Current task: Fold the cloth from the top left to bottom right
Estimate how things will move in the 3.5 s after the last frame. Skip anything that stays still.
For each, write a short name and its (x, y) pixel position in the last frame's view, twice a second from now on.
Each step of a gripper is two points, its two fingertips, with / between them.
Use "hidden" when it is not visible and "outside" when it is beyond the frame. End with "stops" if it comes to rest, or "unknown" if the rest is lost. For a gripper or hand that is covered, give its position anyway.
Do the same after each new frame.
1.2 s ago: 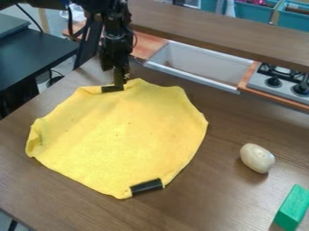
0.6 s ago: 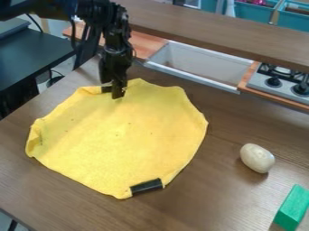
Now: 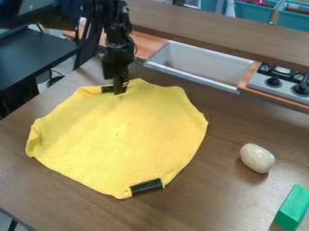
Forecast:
yellow cloth: (119, 136) (119, 136) (119, 136) (118, 135) (121, 141) (124, 148) (125, 150) (125, 152)
black robot gripper: (120, 94)/(108, 80) (116, 95)/(108, 84) (115, 92)/(110, 87) (112, 90)/(108, 86) (121, 114)/(117, 109) (132, 141)/(128, 136) (140, 158)/(136, 152) (148, 175)/(143, 169)

